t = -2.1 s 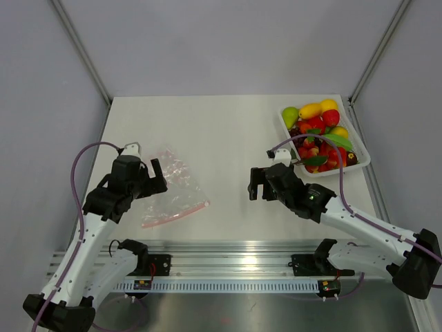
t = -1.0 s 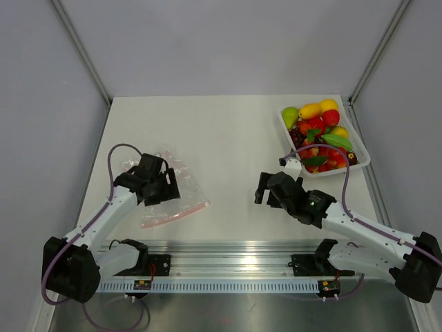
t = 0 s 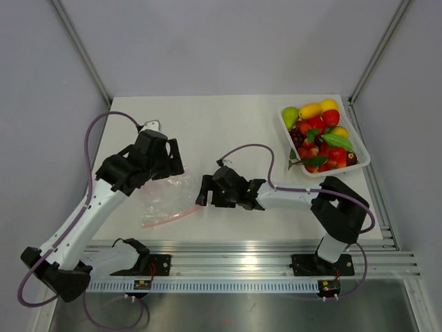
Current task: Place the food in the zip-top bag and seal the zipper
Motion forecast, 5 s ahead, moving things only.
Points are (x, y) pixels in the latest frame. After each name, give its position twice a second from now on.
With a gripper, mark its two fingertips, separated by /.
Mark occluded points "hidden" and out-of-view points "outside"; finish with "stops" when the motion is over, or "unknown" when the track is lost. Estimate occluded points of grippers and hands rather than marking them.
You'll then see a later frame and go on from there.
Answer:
clear zip-top bag: (164, 187) (160, 184) (154, 180) (151, 178) (151, 178) (155, 180) (160, 181) (160, 181) (159, 180) (156, 173) (160, 161)
robot's left gripper: (158, 171)/(181, 167) (147, 177)/(171, 172) (147, 182)/(172, 178) (147, 187)/(172, 184) (142, 182)/(168, 179) (139, 181)/(166, 178) (138, 184)/(165, 181) (137, 183)/(165, 181) (130, 174)/(159, 169) (130, 177)/(158, 172) (132, 182)/(160, 179)
robot's right gripper: (197, 201)/(217, 203) (187, 202)/(201, 206) (179, 195)/(189, 201) (182, 180)/(189, 186) (171, 191)/(182, 200) (171, 197)/(183, 206) (205, 163)/(217, 173) (188, 197)/(203, 204) (163, 204)/(174, 213) (166, 193)/(173, 201) (182, 176)/(182, 176)

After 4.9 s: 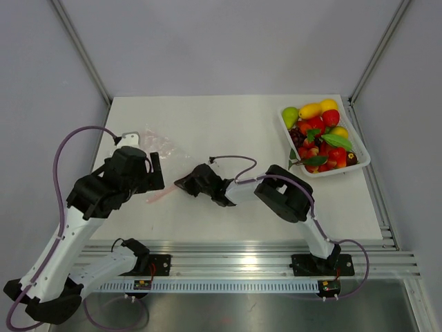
clear zip-top bag: (156, 164) (174, 151) (175, 157) (179, 161) (183, 162) (185, 161) (190, 164) (189, 166) (189, 167) (189, 168) (188, 171)
robot's left gripper: (131, 181)/(160, 177) (149, 189)/(175, 192) (171, 186)/(194, 195) (183, 177)/(201, 183) (188, 173)/(200, 177) (196, 169)/(196, 169) (202, 169)/(202, 169) (202, 172)/(202, 172) (201, 172)/(201, 172) (200, 173)/(200, 173) (194, 170)/(206, 172)
robot's right gripper: (177, 182)/(177, 182) (198, 166)/(198, 166) (203, 169)/(203, 169) (205, 169)/(205, 169) (205, 171)/(205, 171) (215, 175)/(223, 180) (216, 174)/(230, 181) (214, 170)/(227, 176) (214, 169)/(226, 175) (210, 166)/(220, 172) (215, 170)/(215, 170)

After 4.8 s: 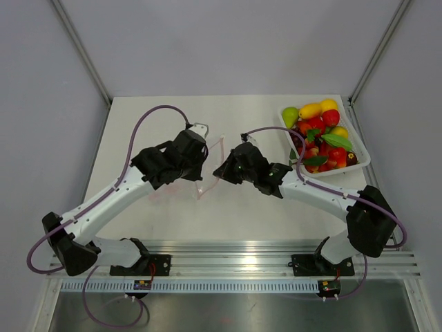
clear zip-top bag: (186, 171) (190, 171) (193, 172) (195, 171) (201, 166) (209, 164) (217, 163) (224, 159) (221, 161) (217, 159) (215, 157)
robot's left gripper: (199, 172)/(199, 172) (200, 169)/(213, 172) (206, 168)/(218, 171) (209, 172)/(216, 174) (211, 169)/(211, 169) (222, 165)/(222, 165) (241, 160)/(241, 160) (244, 157)/(244, 157) (240, 162)/(240, 162) (234, 156)/(234, 156) (235, 156)/(235, 156)
robot's right gripper: (215, 173)/(215, 173) (214, 170)/(214, 170) (215, 171)/(215, 171) (219, 175)/(219, 175) (227, 169)/(227, 169) (244, 167)/(246, 168) (257, 162)/(270, 164) (283, 147)/(301, 153) (297, 133)/(312, 138) (284, 137)/(297, 139) (288, 142)/(288, 142)

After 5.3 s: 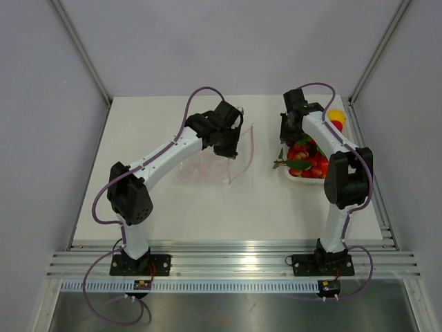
clear zip-top bag: (215, 157) (213, 159) (215, 157) (220, 152) (222, 153) (222, 154) (224, 155) (229, 156) stops
white basket of toy fruit: (319, 143) (313, 151) (317, 155) stops
orange carrot with green leaves: (302, 132) (296, 143) (301, 147) (302, 147) (302, 147) (302, 148) (303, 148) (305, 149) (296, 150) (280, 146) (268, 151)
robot's left gripper: (235, 157)/(235, 157) (234, 159)/(234, 159) (234, 159)/(234, 159) (241, 149)/(241, 149) (242, 152)/(242, 152) (242, 154)/(242, 154) (243, 155)/(243, 155) (251, 156)/(251, 156) (251, 156)/(251, 156) (250, 158)/(250, 158) (250, 152)/(250, 152)
robot's right gripper: (284, 143)/(284, 143) (279, 155)/(279, 155) (281, 162)/(290, 160) (284, 133)/(300, 134) (293, 145)/(312, 151) (293, 150)/(307, 154) (298, 150)/(308, 153) (303, 154)/(314, 157) (299, 157)/(310, 159) (277, 156)/(287, 156) (269, 158)/(279, 159)

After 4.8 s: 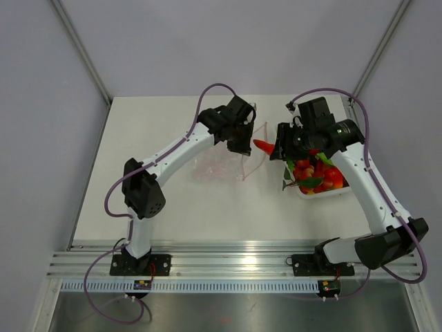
clear zip-top bag: (229, 155) (231, 155) (231, 155) (233, 152) (238, 151) (240, 150) (235, 147) (229, 147) (223, 147) stops
orange carrot with green leaves: (271, 150) (263, 152) (256, 154) (254, 149) (256, 147) (249, 154) (232, 161) (222, 160) (213, 160) stops
robot's left gripper: (250, 154)/(250, 154) (251, 154)/(251, 154) (252, 153)/(252, 153) (249, 148)/(249, 148) (250, 145)/(250, 145) (246, 140)/(246, 140) (221, 135)/(221, 135) (230, 140)/(230, 140) stops
robot's right gripper: (272, 158)/(282, 158) (260, 154)/(270, 155) (253, 148)/(272, 151) (278, 141)/(291, 145) (266, 141)/(280, 146) (271, 145)/(271, 145) (266, 138)/(266, 138) (260, 145)/(273, 147) (290, 125)/(311, 131) (296, 140)/(317, 129) (297, 130)/(314, 114)

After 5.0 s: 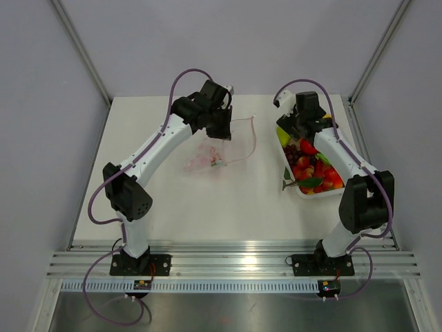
clear zip-top bag: (222, 146) (220, 145) (219, 146) (220, 145) (230, 144) (232, 144) (232, 142) (226, 140) stops
orange carrot with green leaves: (213, 159) (211, 158) (210, 159) (211, 158) (220, 157) (222, 157) (214, 162) (208, 164) stops
yellow-orange mango: hidden hidden hidden hidden hidden (256, 130) (237, 145) (227, 148) stops
robot's left gripper: (230, 138)/(230, 138) (228, 137)/(228, 137) (227, 138)/(227, 138) (229, 138)/(229, 138) (242, 137)/(242, 137) (243, 136)/(243, 136) (243, 134)/(243, 134) (231, 130)/(231, 130) (231, 135)/(231, 135) stops
robot's right gripper: (297, 130)/(314, 114) (296, 137)/(311, 121) (299, 132)/(309, 122) (301, 130)/(313, 120) (286, 133)/(300, 122) (253, 135)/(266, 123) (246, 135)/(266, 121) (288, 122)/(311, 123) (324, 135)/(346, 145) (320, 129)/(340, 139) (320, 130)/(334, 138)

